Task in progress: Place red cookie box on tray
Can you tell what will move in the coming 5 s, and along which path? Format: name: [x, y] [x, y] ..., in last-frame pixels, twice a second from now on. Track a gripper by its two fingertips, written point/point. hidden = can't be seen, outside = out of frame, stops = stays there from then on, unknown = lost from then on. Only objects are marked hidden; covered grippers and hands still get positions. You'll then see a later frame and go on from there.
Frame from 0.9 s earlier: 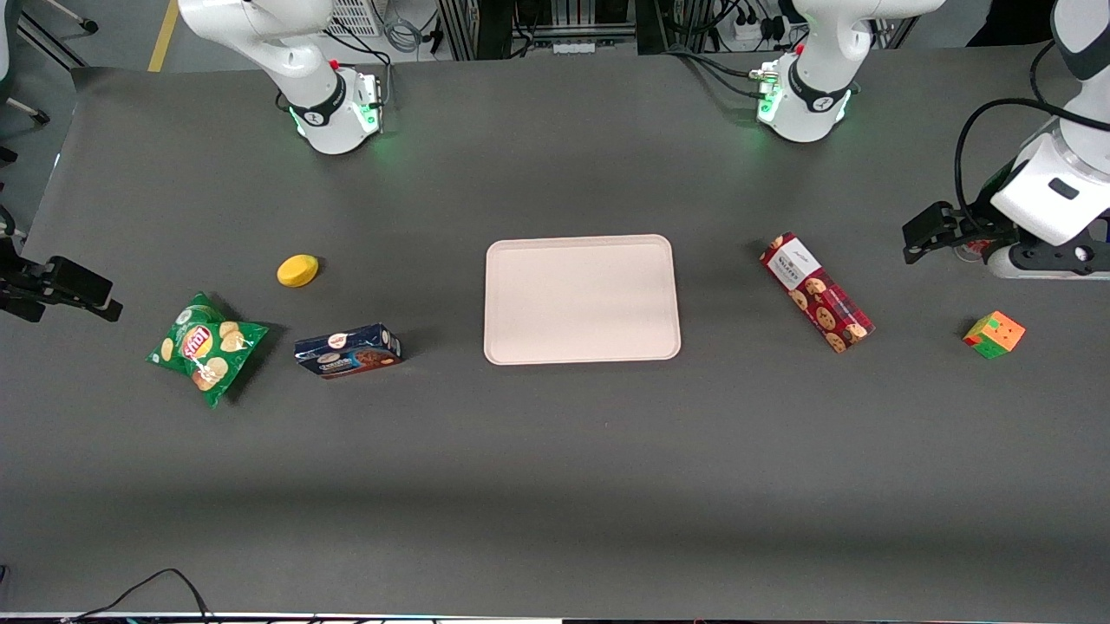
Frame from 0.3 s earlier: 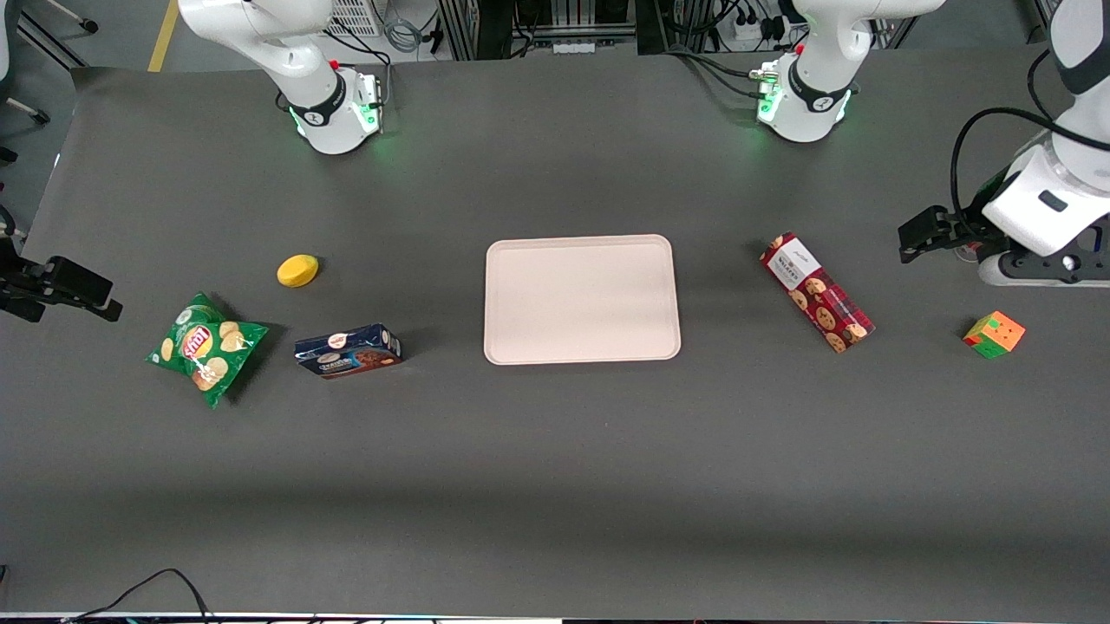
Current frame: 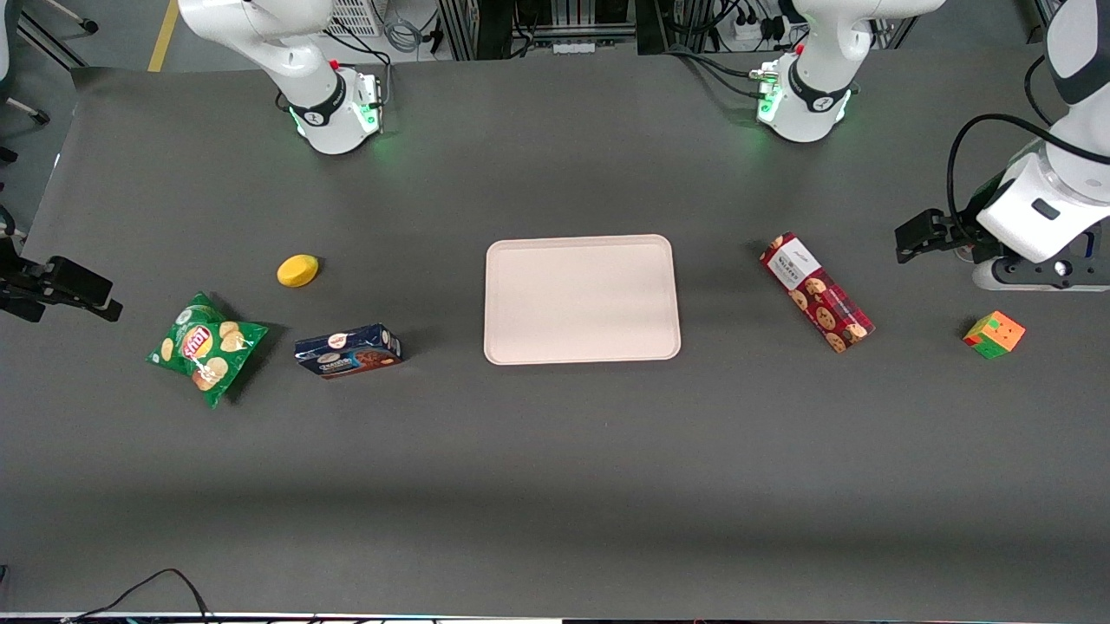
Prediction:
red cookie box: [817, 293] [817, 293] [817, 293] [817, 293] [817, 293] [817, 293] [817, 293] [817, 293] [819, 299] [847, 297] [877, 285]
gripper: [902, 257]/[972, 256] [891, 253]/[950, 228] [869, 247]/[921, 223] [839, 261]/[884, 240] [819, 280]/[857, 258] [804, 298]/[840, 275] [795, 300]/[830, 278] [791, 297]/[825, 276] [801, 293]/[810, 287] [821, 304]/[832, 298] [877, 278]/[892, 272]

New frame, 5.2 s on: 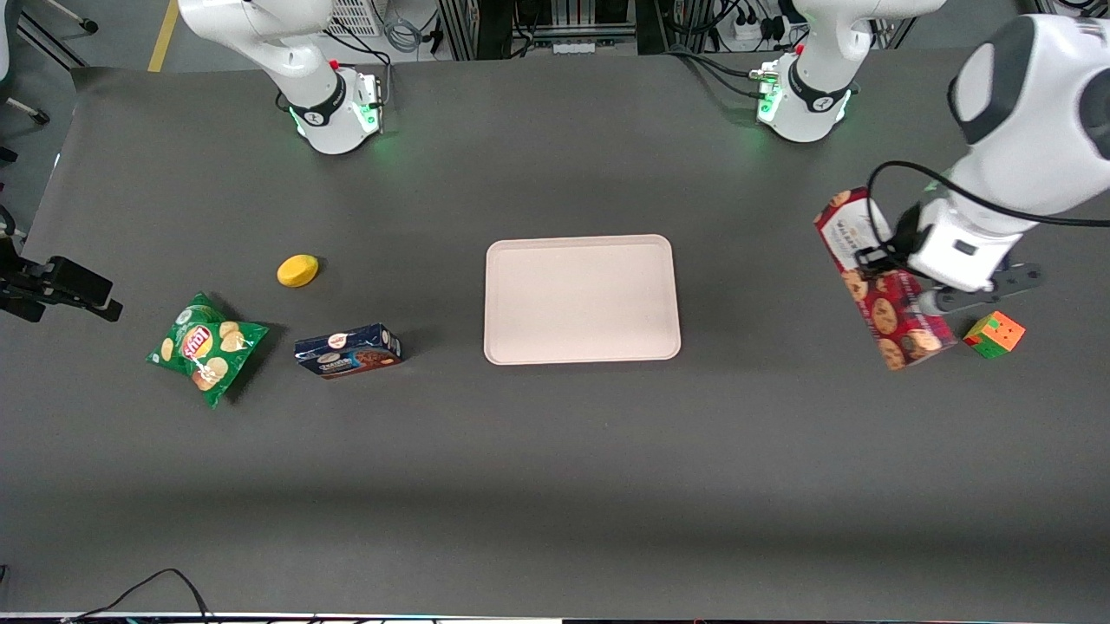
red cookie box: [885, 279] [741, 250] [650, 245] [642, 279] [642, 286] stops
gripper: [858, 274]/[874, 269] [713, 237]/[730, 237] [635, 240]/[649, 239] [635, 275]/[648, 274] [633, 280]/[646, 279] [633, 285]/[646, 283] [626, 292]/[670, 286] [622, 299]/[667, 292] [639, 269]/[696, 261] [729, 239]/[799, 238] [844, 237]/[914, 231]

